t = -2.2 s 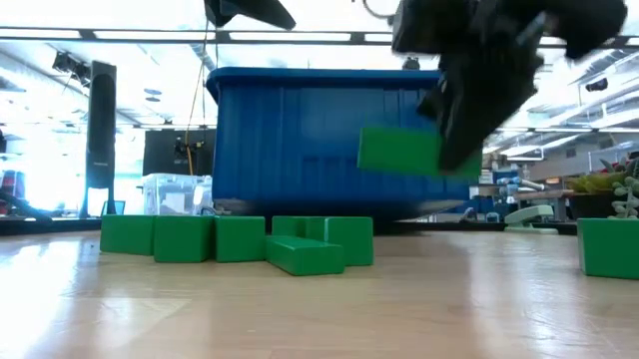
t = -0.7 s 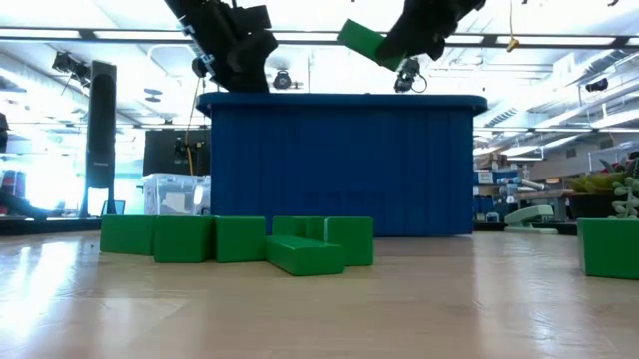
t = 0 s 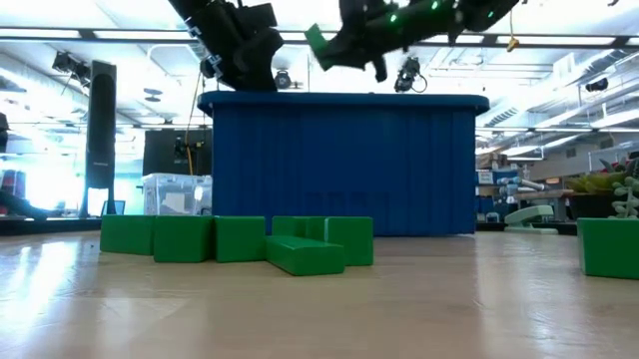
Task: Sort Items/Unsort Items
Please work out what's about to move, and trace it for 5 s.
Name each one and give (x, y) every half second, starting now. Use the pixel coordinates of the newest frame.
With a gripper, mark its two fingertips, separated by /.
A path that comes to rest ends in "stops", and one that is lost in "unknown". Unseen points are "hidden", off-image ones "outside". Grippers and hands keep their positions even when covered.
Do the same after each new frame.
blue plastic bin: (343, 164) (343, 155) (343, 147) stops
green rectangular block: (132, 235) (132, 235) (132, 235) (132, 235) (132, 235) (132, 235) (198, 128) (264, 21) hidden hidden hidden
left gripper: (262, 112)/(272, 108) (263, 84)/(275, 77) (265, 55)/(278, 46) (223, 108)/(245, 98) (170, 180)/(202, 170) (117, 252)/(160, 242) (192, 138)/(211, 128) (267, 24)/(262, 14) (256, 63)/(263, 57) (259, 80)/(271, 74) (258, 50)/(268, 44)
right gripper: (318, 57)/(326, 69) (337, 40)/(344, 48) (357, 22)/(363, 26) (390, 52)/(397, 56) (427, 93)/(434, 98) (464, 135)/(472, 140) (452, 136)/(457, 150) (439, 137)/(442, 160) (413, 141)/(419, 161) (398, 145)/(405, 165) (406, 147)/(412, 169)

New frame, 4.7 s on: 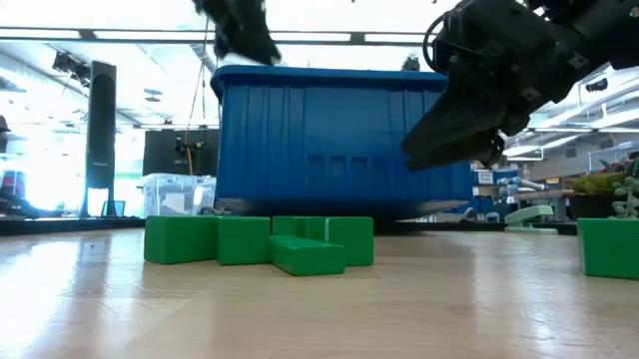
green rectangular block: (182, 239) (182, 239) (182, 239) (182, 239) (176, 238) (149, 232) (122, 232) (104, 231) (139, 182) (228, 86) (292, 23)
left gripper: (270, 68)/(281, 60) (250, 39)/(259, 34) (223, 101)/(235, 99) (201, 187)/(220, 191) (204, 224)/(216, 219) (169, 202)/(180, 196) (152, 230)/(159, 223) (143, 248)/(148, 241) (175, 195)/(180, 189) (255, 90)/(252, 86) (304, 46)/(302, 43)
right gripper: (401, 147)/(407, 168) (410, 147)/(416, 170) (410, 146)/(415, 169) (406, 147)/(412, 169) (407, 146)/(413, 169) (410, 145)/(416, 169) (414, 145)/(419, 169) stops

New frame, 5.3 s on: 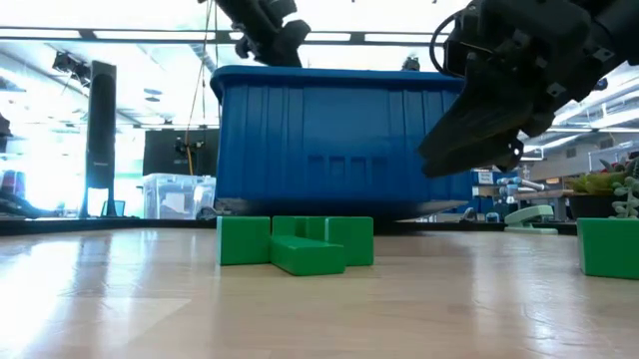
green rectangular block: (612, 248) (612, 248) (612, 248) (592, 228) (573, 207) hidden hidden hidden hidden hidden hidden
left gripper: (290, 85)/(304, 82) (294, 25)/(307, 16) (286, 29)/(293, 13) (283, 28)/(290, 8) (280, 26)/(288, 4) (258, 20)/(264, 3) (232, 16)/(235, 7) (232, 37)/(236, 17) (242, 78)/(244, 51) (250, 158)/(252, 134) (229, 240)/(238, 232)
right gripper: (418, 151)/(424, 175) (435, 117)/(439, 121) (575, 117)/(591, 100) (586, 167)/(567, 146) (597, 217)/(544, 193) outside outside outside (340, 20)/(348, 28) (385, 9)/(386, 27) (381, 12)/(383, 29)

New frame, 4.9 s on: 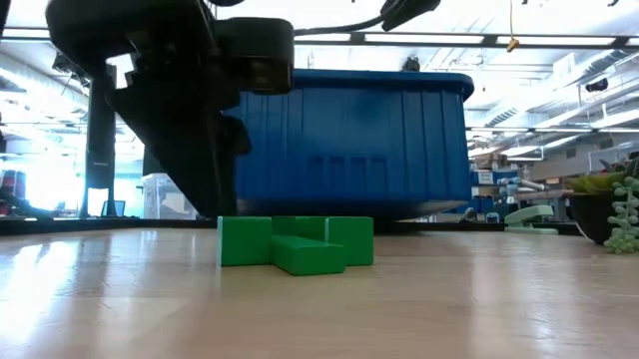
left gripper: (224, 237)/(235, 229) (250, 252)/(254, 241) (251, 185)/(258, 175) (253, 118)/(263, 110) (255, 60)/(268, 52) (256, 39)/(273, 28) (255, 29)/(270, 13) stops
right gripper: (381, 12)/(383, 29) (379, 11)/(382, 29) (379, 8)/(382, 27) (378, 5)/(382, 25) (375, 6)/(379, 24) (363, 23)/(367, 29) (352, 104)/(351, 104) (352, 172)/(341, 168) (358, 190)/(340, 184) stops

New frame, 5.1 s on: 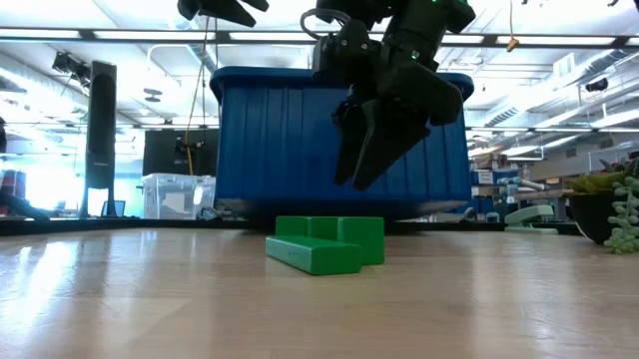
green rectangular block: hidden hidden hidden (330, 228) (336, 143) (325, 43) hidden hidden hidden hidden hidden
green rectangular block: (294, 232) (294, 232) (294, 232) (292, 232) (292, 232) (292, 232) (292, 232) (292, 232) (292, 232) (292, 232) (293, 202)
left gripper: (255, 26)/(268, 10) (253, 28)/(266, 12) (252, 30)/(263, 14) (252, 31)/(263, 15) (252, 31)/(263, 17) outside outside (250, 8)/(255, 1) (259, 68)/(269, 62) (276, 168)/(294, 163) (287, 199)/(308, 195)
right gripper: (358, 189)/(337, 183) (365, 205)/(333, 199) (371, 221)/(329, 215) (359, 233)/(327, 228) (349, 146)/(335, 141) (323, 42)/(325, 48) (297, 44)/(306, 56) (319, 38)/(319, 32) (352, 23)/(350, 5) (377, 29)/(380, 9) (397, 32)/(403, 11)

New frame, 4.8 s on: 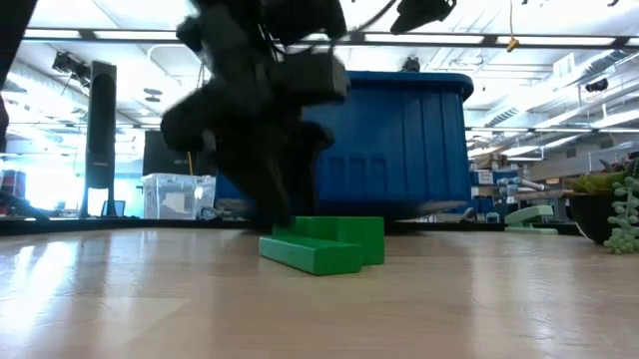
long flat green block: (310, 255) (314, 258) (318, 260) stops
green rectangular block: (292, 232) (294, 157) (297, 81) (300, 21) hidden hidden hidden hidden hidden hidden hidden
green rectangular block: (326, 234) (326, 234) (326, 234) (326, 234) (326, 234) (326, 234) (326, 234) (326, 234) (329, 234) (343, 232) (359, 228)
green rectangular block: (360, 240) (360, 240) (360, 240) (360, 240) (360, 240) (360, 240) (360, 240) (360, 240) (368, 241) (373, 238) (374, 234)
left gripper: (286, 227)/(309, 223) (290, 158)/(308, 152) (294, 88)/(308, 81) (294, 44)/(305, 37) (290, 63)/(302, 56) (316, 42)/(322, 28) (341, 85)/(352, 78) (342, 179)/(366, 189) (346, 220)/(363, 221) (361, 187)/(372, 185) (370, 158)/(379, 154)
right gripper: (392, 32)/(398, 11) (405, 31)/(410, 10) (417, 30)/(423, 10) (425, 32)/(430, 11) (422, 38)/(423, 18) (425, 39)/(428, 19) (431, 42)/(435, 22) (435, 47)/(439, 29) stops

